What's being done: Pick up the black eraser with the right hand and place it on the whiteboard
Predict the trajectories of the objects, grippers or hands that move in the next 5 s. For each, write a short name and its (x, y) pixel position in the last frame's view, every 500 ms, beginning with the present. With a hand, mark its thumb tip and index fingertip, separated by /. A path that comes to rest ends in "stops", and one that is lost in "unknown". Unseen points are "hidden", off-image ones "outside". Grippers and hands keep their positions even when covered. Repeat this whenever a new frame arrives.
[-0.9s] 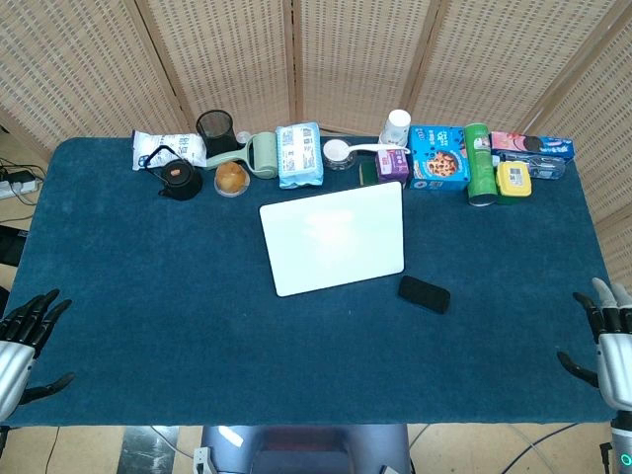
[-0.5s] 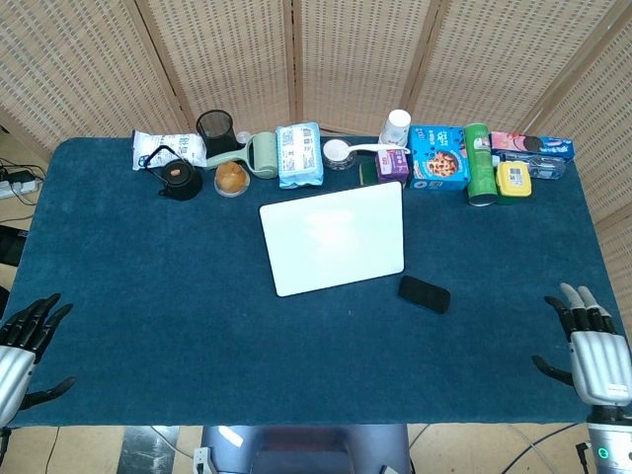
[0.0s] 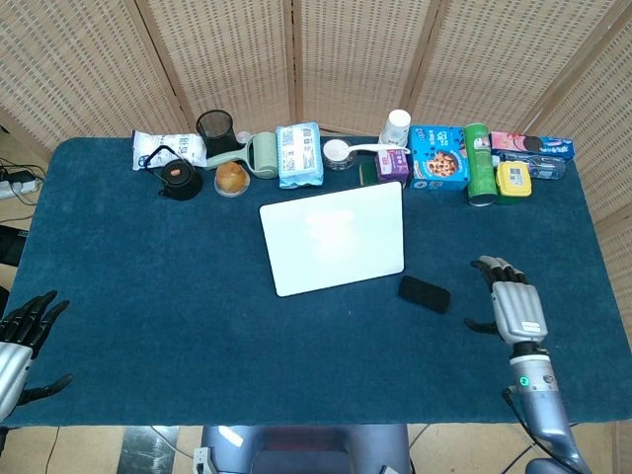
black eraser: (425, 294) (425, 294) (425, 294) (425, 293) (418, 286) (383, 264) (359, 246) (348, 240) (341, 245) (341, 252) (347, 259)
right robot hand: (465, 320)/(471, 263) (431, 319)/(430, 266) (419, 315)/(419, 267) (421, 310)/(421, 268) (416, 304)/(417, 261) (381, 281)/(382, 243) (358, 263)/(358, 228) (347, 256)/(346, 221) (339, 261)/(336, 221) (337, 266)/(331, 218) (338, 269)/(331, 216)

